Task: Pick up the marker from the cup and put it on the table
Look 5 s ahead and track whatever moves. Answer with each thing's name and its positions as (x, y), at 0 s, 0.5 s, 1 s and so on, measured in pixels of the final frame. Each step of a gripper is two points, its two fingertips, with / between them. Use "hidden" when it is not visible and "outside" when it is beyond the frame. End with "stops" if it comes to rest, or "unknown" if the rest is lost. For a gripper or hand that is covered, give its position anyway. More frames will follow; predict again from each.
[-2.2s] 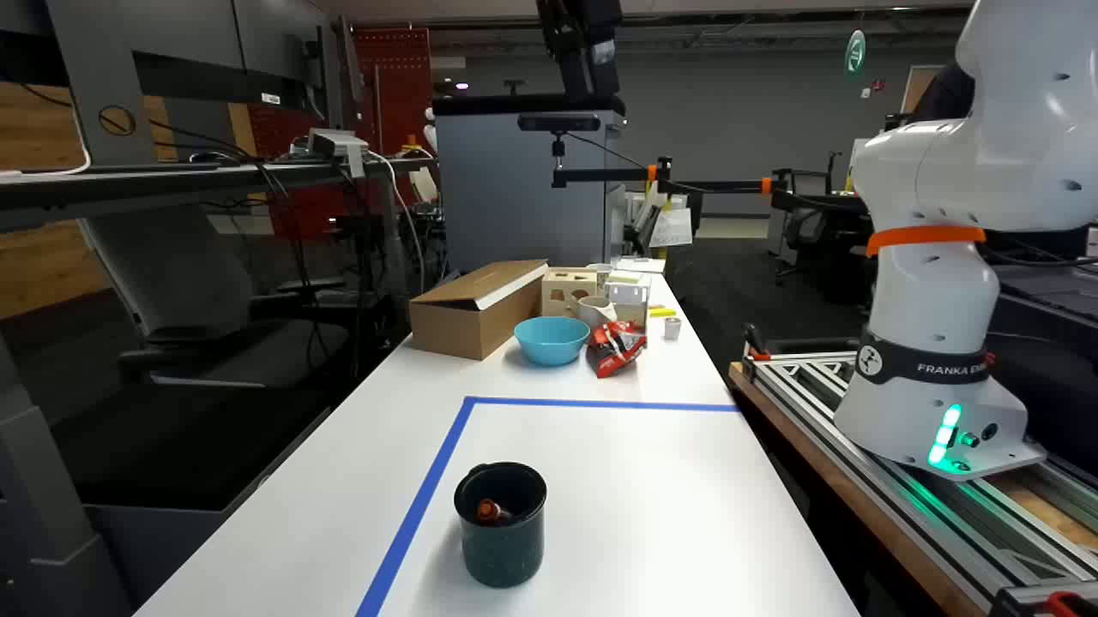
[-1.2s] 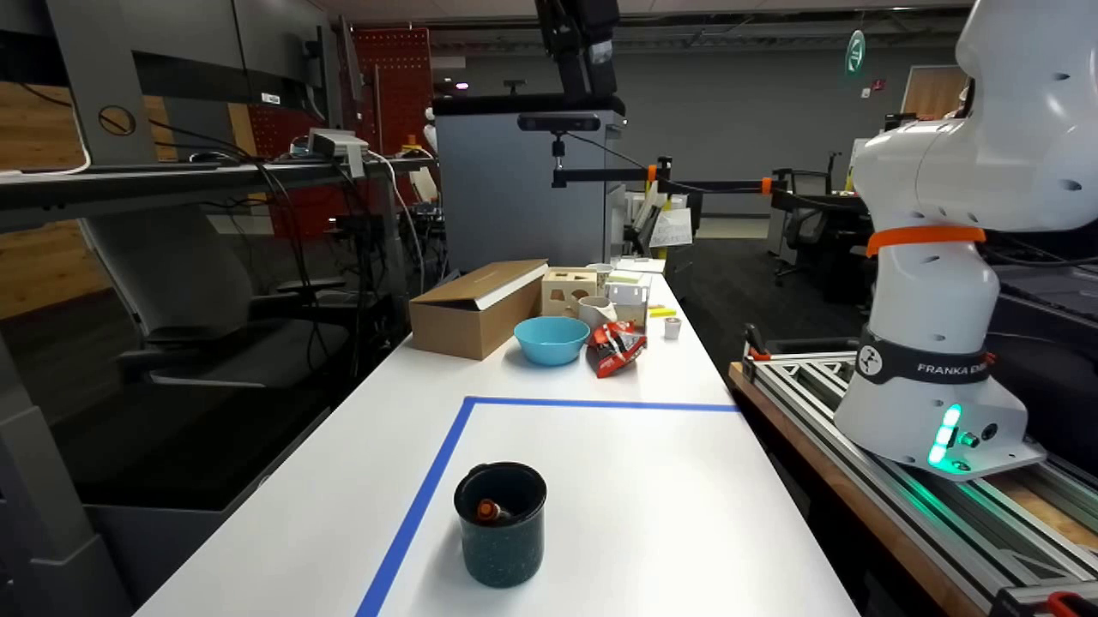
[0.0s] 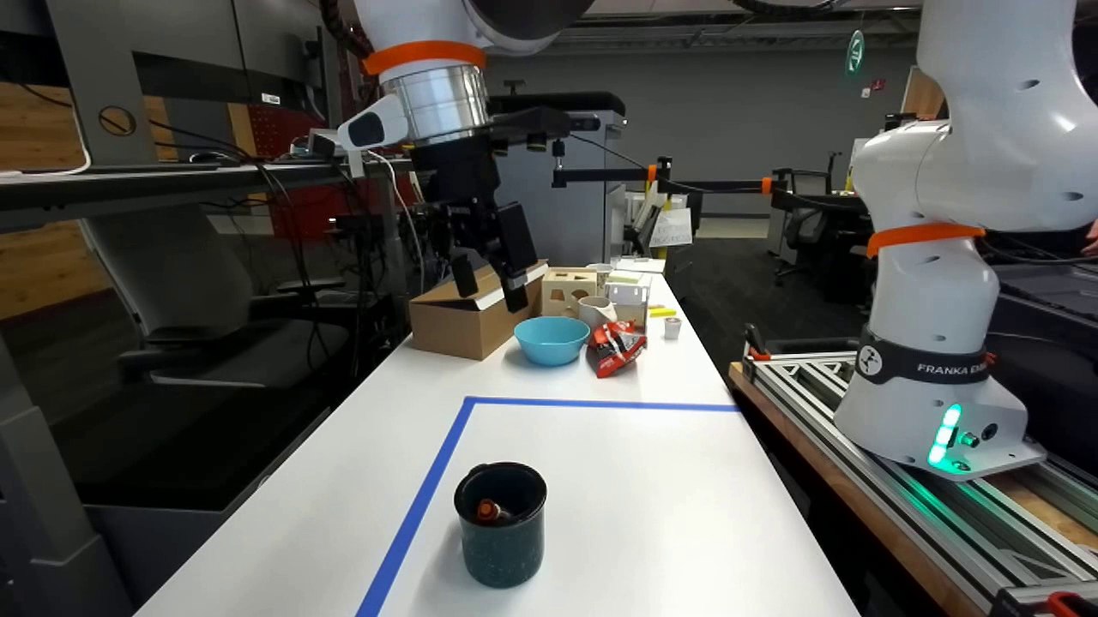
gripper: (471, 293)/(517, 307) (483, 307)/(536, 305) (470, 341)/(527, 342) (479, 404)/(543, 401) (473, 427)/(542, 424) (481, 448)/(555, 444) (474, 455)/(549, 452) (478, 481)/(553, 478) (469, 482)/(541, 481) (479, 487)/(529, 487) (482, 494)/(529, 493)

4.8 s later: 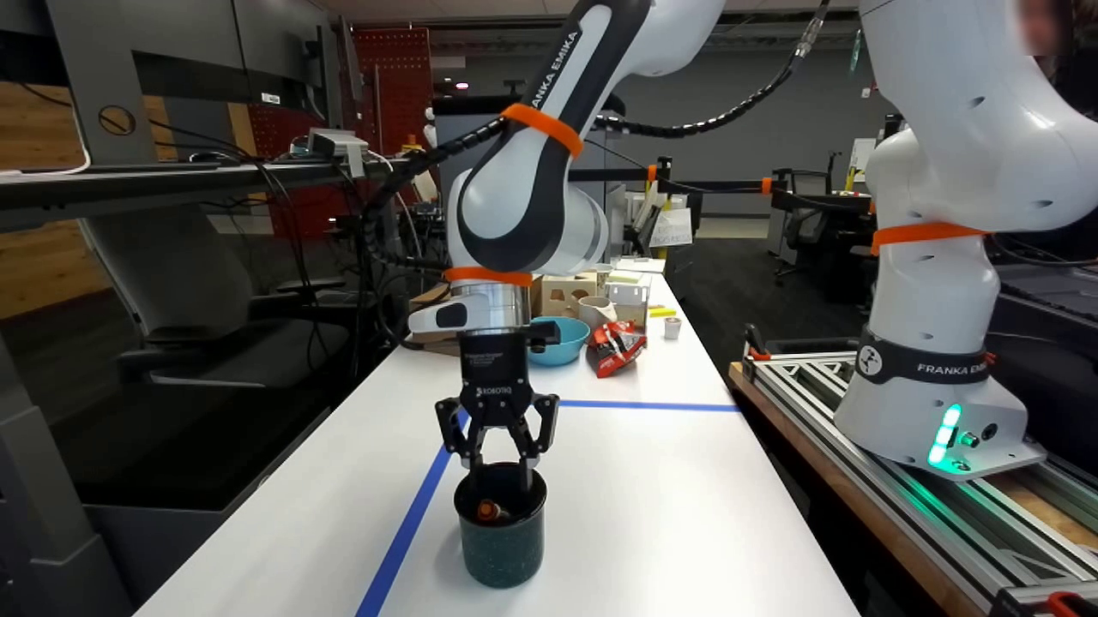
orange-capped marker: (503, 521) (501, 522) (499, 523) (496, 520) (504, 475) (551, 427) (608, 426) (629, 446) (618, 465) (618, 484) (614, 494)
gripper: (481, 489)/(527, 489) (481, 505)/(527, 505) (479, 519)/(508, 519) (481, 519)/(497, 519) (492, 480)/(509, 481) (540, 429)/(556, 430) (601, 430)/(617, 429) (629, 455)/(643, 453) (614, 475)/(626, 473) (609, 488)/(632, 484) (592, 483)/(649, 474)

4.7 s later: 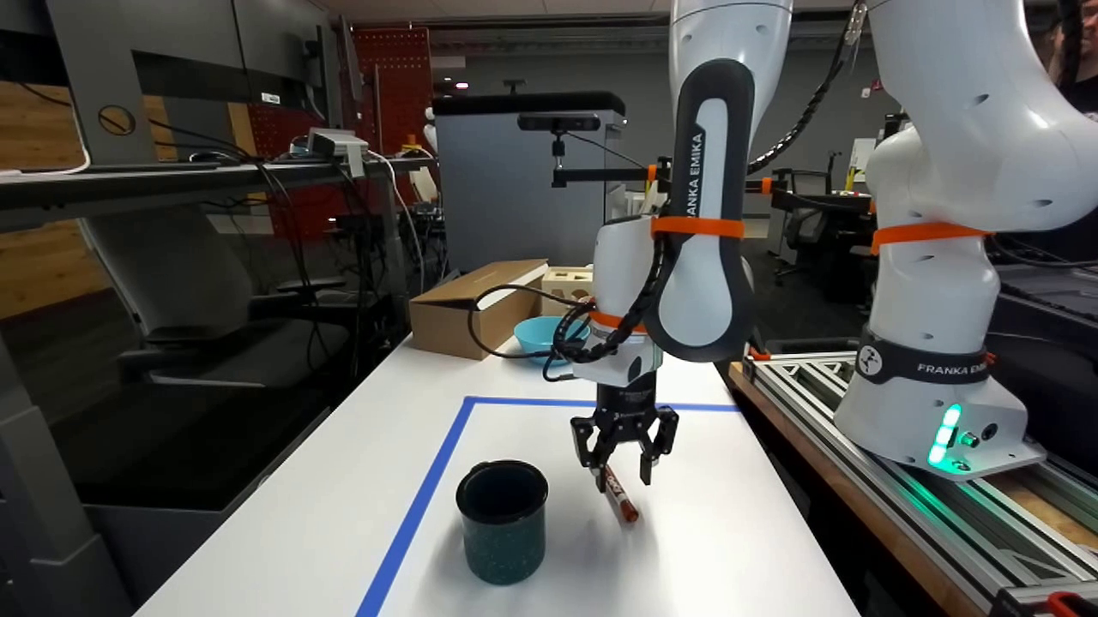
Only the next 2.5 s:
gripper: (603, 489)/(642, 482) (589, 474)/(650, 467) stops

